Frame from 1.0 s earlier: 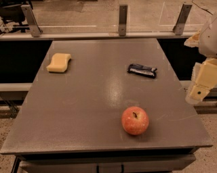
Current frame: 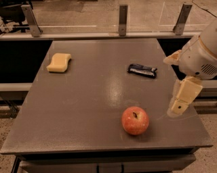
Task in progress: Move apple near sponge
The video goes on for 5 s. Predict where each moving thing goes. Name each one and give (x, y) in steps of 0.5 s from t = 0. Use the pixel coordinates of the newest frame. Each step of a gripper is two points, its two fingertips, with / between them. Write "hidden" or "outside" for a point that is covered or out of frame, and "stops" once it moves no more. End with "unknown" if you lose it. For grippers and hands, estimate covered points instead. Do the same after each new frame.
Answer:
red apple: (135, 121) (135, 121) (135, 121) (135, 121) (135, 121) (135, 123) (131, 118) (125, 109) (119, 100) (106, 86) (91, 75)
robot gripper: (172, 115)/(164, 61) (155, 128)/(142, 73) (146, 141)/(127, 82) (149, 149)/(128, 92) (145, 147)/(127, 99) (140, 140)/(128, 106) (134, 131)/(124, 103) (128, 120)/(118, 95) (121, 110)/(112, 88) (107, 95)/(100, 75) (92, 82)/(87, 64)

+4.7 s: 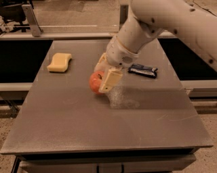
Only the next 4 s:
red apple: (100, 82) (87, 71) (80, 66) (77, 64) (76, 64) (75, 65) stops
robot gripper: (102, 91)/(95, 71) (87, 78)/(83, 61) (79, 72)/(77, 57) (74, 69)/(75, 55) (73, 69)/(74, 55) (72, 71)/(73, 56) (72, 73)/(74, 54) (73, 76)/(77, 51) (78, 77)/(81, 52)

